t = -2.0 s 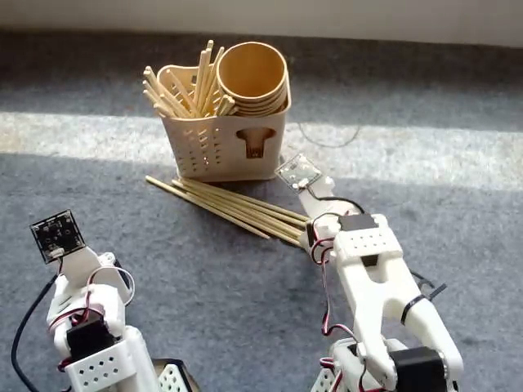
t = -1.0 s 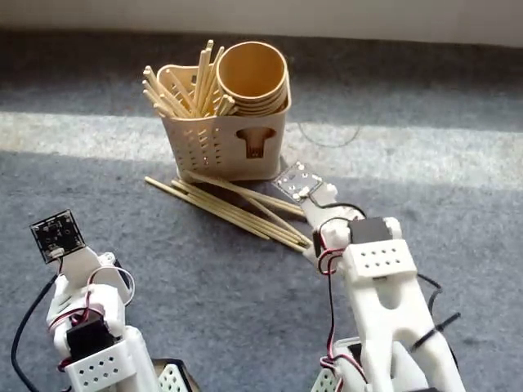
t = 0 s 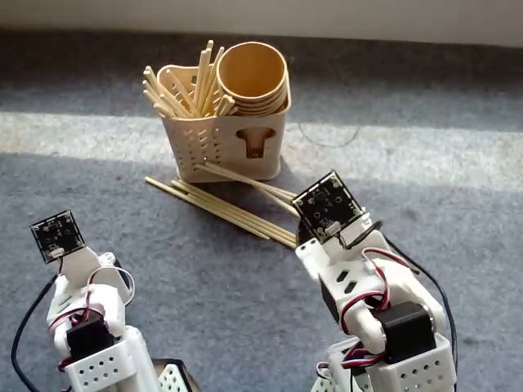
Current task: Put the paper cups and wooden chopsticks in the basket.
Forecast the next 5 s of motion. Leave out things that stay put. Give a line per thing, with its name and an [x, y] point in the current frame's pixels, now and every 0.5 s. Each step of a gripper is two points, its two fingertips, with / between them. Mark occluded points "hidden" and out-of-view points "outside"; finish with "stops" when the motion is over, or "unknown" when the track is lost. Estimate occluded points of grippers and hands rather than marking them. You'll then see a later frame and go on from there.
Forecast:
beige plastic basket: [225, 127] [225, 127] [225, 127] [225, 127] [225, 127] [225, 127] [224, 125] [222, 119] [232, 155] [233, 158] [233, 161]
stack of paper cups: [252, 87] [252, 87] [252, 87] [252, 87] [252, 87] [252, 87] [252, 85] [250, 78] [260, 101] [260, 105] [261, 109]
wooden chopstick: [261, 184] [246, 178] [230, 173] [212, 145] [214, 117] [203, 108] [196, 106] [195, 103] [211, 121] [214, 128] [216, 136]
wooden chopstick: [258, 186] [261, 192] [263, 198] stops
wooden chopstick: [288, 207] [278, 206] [268, 204] stops
left gripper: [105, 274]/[114, 269] [105, 274]/[114, 269] [105, 274]/[114, 269] [105, 274]/[114, 269] [105, 274]/[114, 269] [105, 274]/[114, 269] [105, 274]/[114, 269] [105, 274]/[114, 269] [105, 274]/[114, 269] [99, 271]/[109, 267] [94, 268]/[104, 264]
right gripper: [300, 212]/[310, 201] [277, 199]/[287, 191] [255, 187]/[265, 181] [242, 159]/[249, 152] [232, 118]/[242, 110] [214, 105]/[224, 100] [199, 83]/[209, 78] [199, 90]/[210, 84] [207, 73]/[219, 70] [241, 103]/[259, 99] [275, 132]/[299, 127]

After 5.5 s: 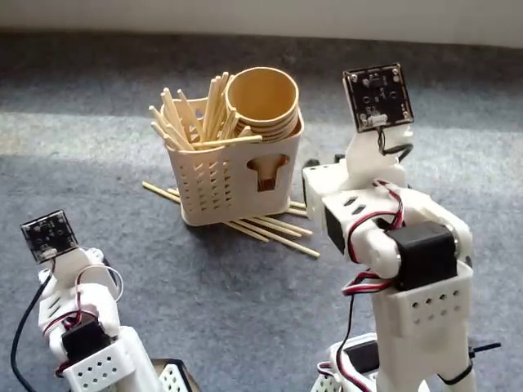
beige plastic basket: [234, 163] [234, 163] [234, 163] [234, 163] [234, 163] [234, 163] [234, 163] [233, 157] [234, 136] [249, 123] [249, 123]
stack of paper cups: [261, 113] [261, 113] [261, 113] [261, 113] [261, 113] [261, 113] [261, 113] [261, 107] [268, 84] [297, 85] [300, 84]
wooden chopstick: [219, 144] [219, 144] [219, 144] [219, 144] [219, 144] [219, 144] [219, 144] [217, 135] [221, 88] [283, 56] [284, 62]
left gripper: [88, 265]/[98, 261] [90, 244]/[101, 240] [98, 211]/[116, 206] [87, 183]/[102, 178] [91, 170]/[106, 166] [93, 153]/[103, 151] [125, 144]/[135, 141] [138, 128]/[148, 125] [159, 88]/[168, 82] [174, 105]/[185, 100] [144, 108]/[154, 104]
right gripper: [310, 162]/[339, 156] [299, 191]/[326, 187] [307, 192]/[325, 190] [327, 160]/[335, 159] [332, 130]/[339, 128] [327, 120]/[335, 117] [310, 124]/[319, 122] [305, 126]/[313, 123] [297, 123]/[306, 121] [283, 125]/[291, 122] [284, 139]/[292, 136]

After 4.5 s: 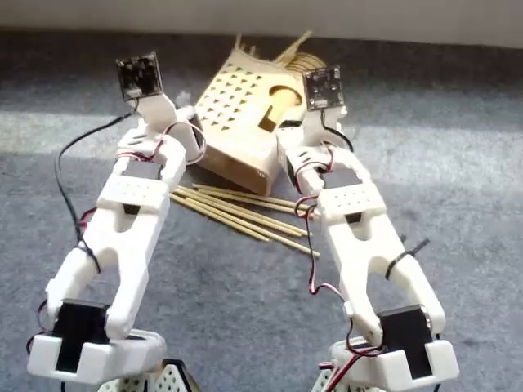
beige plastic basket: [249, 123] [249, 123] [249, 123] [249, 123] [248, 124] [242, 128] [234, 133] [225, 138] [217, 152] [214, 158] [212, 162]
stack of paper cups: [297, 85] [300, 84] [300, 84] [300, 84] [297, 84] [286, 83] [272, 82] [257, 80] [248, 99] [244, 107] [242, 113]
wooden chopstick: [283, 56] [284, 62] [284, 62] [284, 62] [280, 63] [268, 65] [252, 69] [236, 73] [213, 109] [203, 122] [199, 131]
left gripper: [174, 105]/[185, 100] [144, 108]/[154, 104] [175, 120]/[187, 118] [194, 133]/[205, 132] [197, 145]/[209, 144] [192, 161]/[205, 161] [186, 183]/[198, 183] [180, 204]/[192, 204] [178, 218]/[190, 218] [177, 223]/[189, 223] [172, 221]/[184, 221]
right gripper: [283, 125]/[291, 122] [284, 139]/[292, 136] [329, 182]/[337, 180] [353, 228]/[362, 225] [358, 245]/[366, 242] [358, 244]/[366, 240] [358, 244]/[366, 240] [358, 244]/[366, 240] [356, 248]/[364, 244] [350, 247]/[358, 243] [346, 244]/[355, 240]

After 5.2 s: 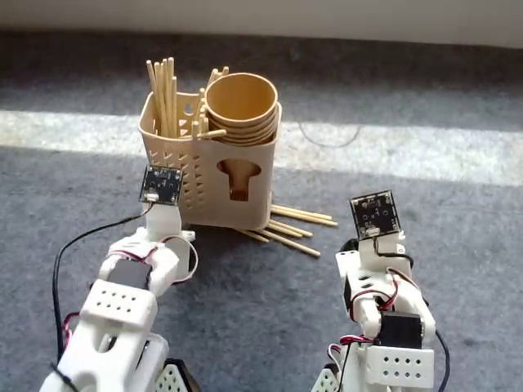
beige plastic basket: [210, 164] [210, 164] [210, 164] [210, 164] [210, 164] [209, 164] [211, 163] [216, 154] [210, 128] [205, 115] [204, 117]
stack of paper cups: [241, 117] [241, 117] [241, 117] [241, 117] [241, 117] [240, 117] [243, 118] [255, 113] [243, 87] [230, 71] [230, 75]
wooden chopstick: [195, 136] [195, 136] [195, 136] [195, 136] [195, 136] [194, 137] [198, 137] [213, 130] [205, 107] [194, 96] [192, 100]
left gripper: [169, 220]/[181, 220] [164, 209]/[173, 209] [147, 177]/[157, 176] [123, 131]/[136, 127] [117, 100]/[142, 98] [128, 118]/[159, 121] [142, 130]/[161, 131] [155, 124]/[165, 124] [150, 106]/[161, 106] [138, 97]/[159, 97] [112, 94]/[149, 94]
right gripper: [346, 243]/[354, 239] [339, 243]/[347, 239] [334, 245]/[342, 241] [330, 248]/[338, 244] [330, 248]/[338, 244] [330, 248]/[338, 244] [330, 249]/[338, 246] stops

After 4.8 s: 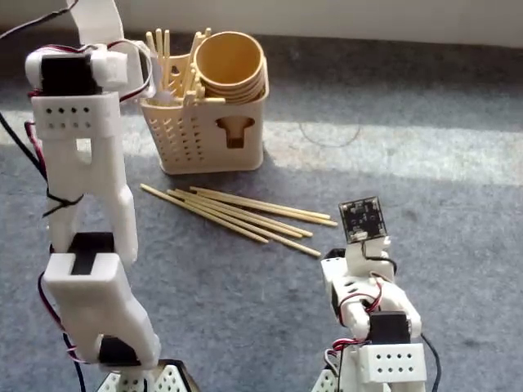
wooden chopstick: [204, 214] [204, 214] [204, 214] [204, 214] [204, 214] [204, 214] [175, 250] [172, 257] [167, 264] [162, 271] [156, 260]
left gripper: [127, 96]/[162, 96] [90, 90]/[129, 91] [110, 163]/[143, 164] [128, 201]/[158, 198] [133, 203]/[160, 192] [139, 192]/[163, 186] [142, 198]/[151, 196] [138, 204]/[147, 201] [133, 209]/[142, 206] [129, 214]/[138, 210] [119, 204]/[128, 200]

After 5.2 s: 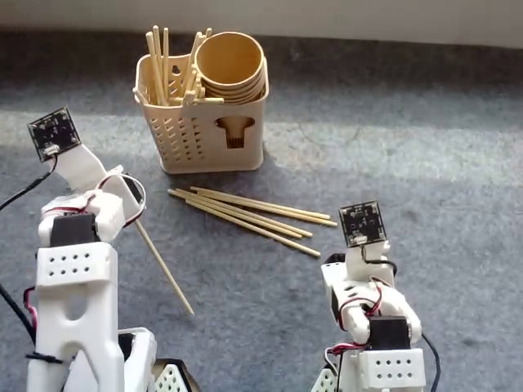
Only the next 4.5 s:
wooden chopstick: [154, 251] [141, 220] [126, 199] [99, 164] [73, 113] [80, 78] [94, 51] [134, 56] [150, 67] [154, 85]
left gripper: [114, 196]/[123, 192] [92, 162]/[103, 158] [70, 151]/[80, 146] [38, 126]/[51, 121] [12, 84]/[27, 80] [19, 38]/[32, 35] [37, 2]/[49, 0] [89, 3]/[102, 0] [85, 5]/[113, 3] [80, 21]/[105, 17]
right gripper: [331, 256]/[339, 253] [332, 255]/[340, 252] [328, 269]/[337, 265] [330, 268]/[339, 265] [338, 268]/[346, 266] [350, 269]/[358, 267] [359, 269]/[367, 268] stops

